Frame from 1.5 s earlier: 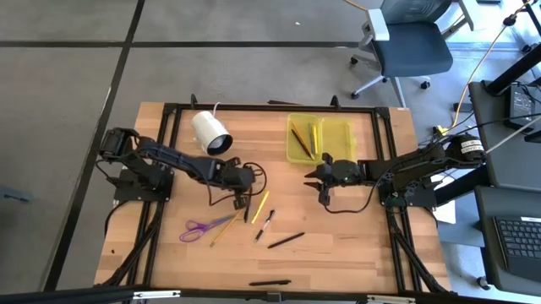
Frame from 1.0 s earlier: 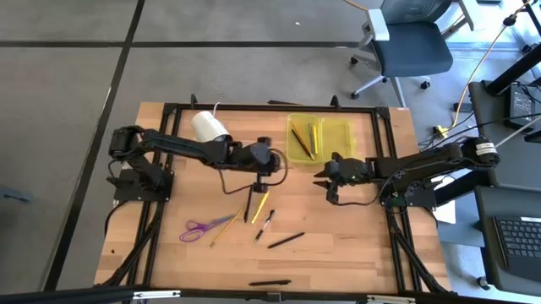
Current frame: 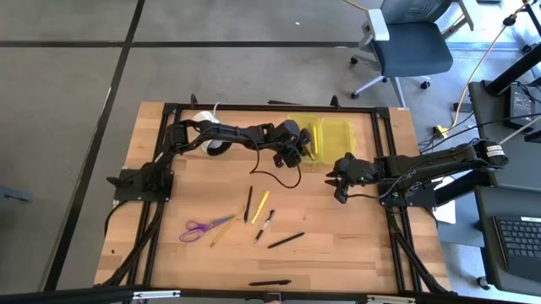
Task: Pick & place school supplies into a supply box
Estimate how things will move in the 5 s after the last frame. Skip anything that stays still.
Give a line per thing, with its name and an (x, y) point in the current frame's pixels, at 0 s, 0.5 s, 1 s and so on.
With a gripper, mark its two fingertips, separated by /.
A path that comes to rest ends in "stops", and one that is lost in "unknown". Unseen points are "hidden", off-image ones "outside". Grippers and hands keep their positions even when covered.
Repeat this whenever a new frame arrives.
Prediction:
robot's left gripper: (307, 152)/(307, 152) (307, 147)/(306, 148) (310, 145)/(309, 146) (310, 143)/(308, 145) (316, 132)/(314, 135) (293, 147)/(291, 151) (280, 184)/(279, 188) (271, 206)/(271, 211) stops
robot's right gripper: (325, 181)/(326, 176) (325, 180)/(326, 176) (325, 180)/(326, 176) (325, 181)/(327, 176) (321, 183)/(322, 177) (319, 203)/(317, 197) (303, 227)/(301, 221) (295, 242)/(292, 236) (296, 241)/(293, 233) (300, 238)/(298, 231) (300, 233)/(299, 232)

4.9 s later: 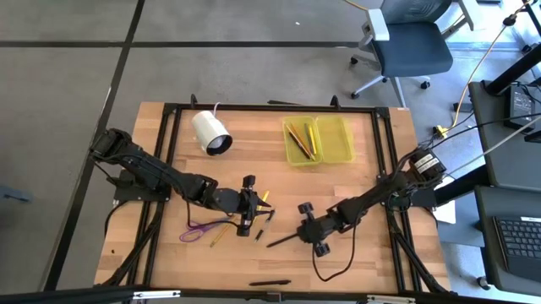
black pen: (285, 239) (290, 222) (295, 205) (300, 182) (305, 151) (307, 143) stops
robot's left gripper: (271, 207)/(271, 211) (271, 206)/(271, 210) (271, 205)/(271, 209) (271, 202)/(271, 206) (270, 208)/(270, 213) (271, 208)/(270, 213) (270, 203)/(269, 214) (266, 209)/(265, 220) (262, 216)/(260, 227) stops
robot's right gripper: (301, 233)/(300, 231) (300, 234)/(299, 231) (305, 230)/(305, 229) (315, 174)/(316, 173) (312, 153)/(313, 152) (312, 155)/(313, 153) (304, 153)/(309, 147) (283, 204)/(280, 195) (274, 218)/(270, 211) (274, 218)/(271, 212) (276, 217)/(275, 214)

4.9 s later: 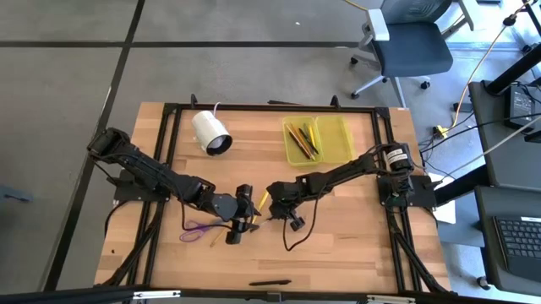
clear pen with black ends: (264, 223) (265, 221) (266, 218) (267, 216) (269, 215) (270, 214) (273, 213) (277, 215) (283, 185) (292, 187) (298, 188)
robot's left gripper: (261, 216)/(259, 226) (260, 216)/(258, 226) (257, 206)/(256, 216) (260, 207)/(260, 217) (261, 212)/(262, 222) (260, 214)/(262, 221) (259, 216)/(259, 217) (262, 214)/(262, 215) (268, 188)/(268, 189) (277, 188)/(277, 189) (281, 190)/(281, 191)
robot's right gripper: (276, 217)/(275, 214) (279, 217)/(278, 215) (283, 213)/(283, 212) (284, 213)/(283, 212) (284, 213)/(283, 212) (284, 213)/(283, 212) (290, 210)/(290, 209) (307, 214)/(306, 213) (305, 203)/(305, 202) (299, 190)/(300, 178) (299, 192)/(299, 178)

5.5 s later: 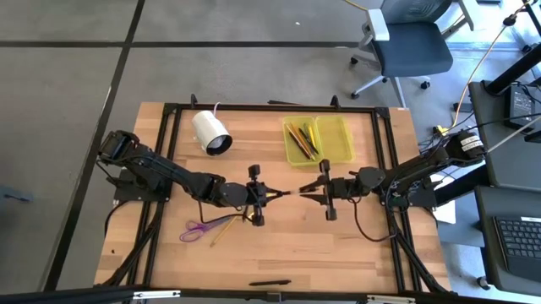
clear pen with black ends: (298, 191) (298, 187) (302, 161) (307, 144) stops
robot's left gripper: (281, 192)/(281, 193) (277, 193)/(278, 200) (258, 194)/(258, 201) (256, 196)/(257, 203) (256, 197)/(257, 203) (256, 197)/(257, 203) (252, 196)/(254, 201) (261, 197)/(263, 203) (261, 202)/(263, 208) stops
robot's right gripper: (300, 195)/(299, 190) (299, 192)/(299, 190) (297, 160)/(297, 158) (304, 134)/(305, 133) (300, 140)/(301, 139) (297, 143)/(299, 140) (297, 139)/(300, 134) (298, 159)/(300, 153) (299, 164)/(301, 158) (300, 166)/(302, 161) (293, 199)/(291, 193)

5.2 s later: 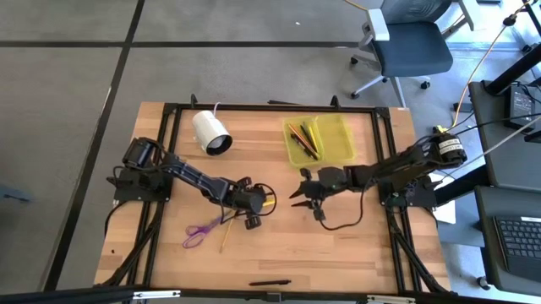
yellow highlighter: (258, 207) (272, 206) (277, 203) (279, 205) (280, 205) (280, 206) (280, 207) (283, 206) (308, 173) (310, 146) (305, 140)
robot's left gripper: (262, 205)/(262, 206) (274, 206)/(274, 207) (282, 204)/(282, 205) (282, 206)/(282, 207) (282, 206)/(282, 207) (283, 206)/(283, 206) (283, 206)/(283, 207) (282, 204)/(282, 209) (269, 190)/(270, 196) (255, 191)/(257, 197) (251, 191)/(254, 196)
robot's right gripper: (291, 205)/(289, 199) (290, 204)/(289, 197) (291, 203)/(289, 197) (294, 203)/(292, 197) (292, 205)/(290, 199) (292, 207)/(290, 200) (292, 206)/(291, 203) (293, 207)/(292, 204) (302, 173)/(303, 170) (312, 146)/(313, 143) (307, 144)/(309, 141)

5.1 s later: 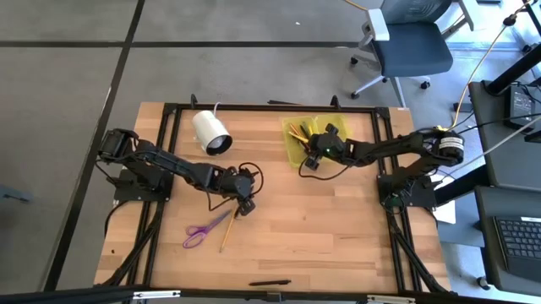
black pen: (244, 203) (244, 203) (244, 203) (244, 203) (241, 202) (238, 199) (247, 196) (256, 193) (266, 187) (273, 186) (276, 185)
yellow wooden pencil: (227, 231) (227, 231) (227, 231) (227, 231) (224, 228) (219, 224) (218, 221) stops
robot's left gripper: (251, 191)/(254, 196) (251, 193)/(254, 199) (250, 194)/(254, 203) (250, 189)/(254, 196) (245, 192)/(250, 199) (243, 193)/(244, 195) (248, 194)/(248, 194) (267, 194)/(267, 195) (272, 178)/(272, 179) (285, 186)/(285, 187) (288, 183)/(287, 184)
robot's right gripper: (307, 143)/(308, 140) (305, 149)/(308, 144) (306, 144)/(310, 138) (306, 146)/(309, 140) (306, 146)/(309, 140) (299, 149)/(303, 142) (291, 187)/(291, 179) (292, 200)/(291, 192) (291, 190)/(291, 182) (290, 193)/(289, 184) (282, 190)/(281, 181)

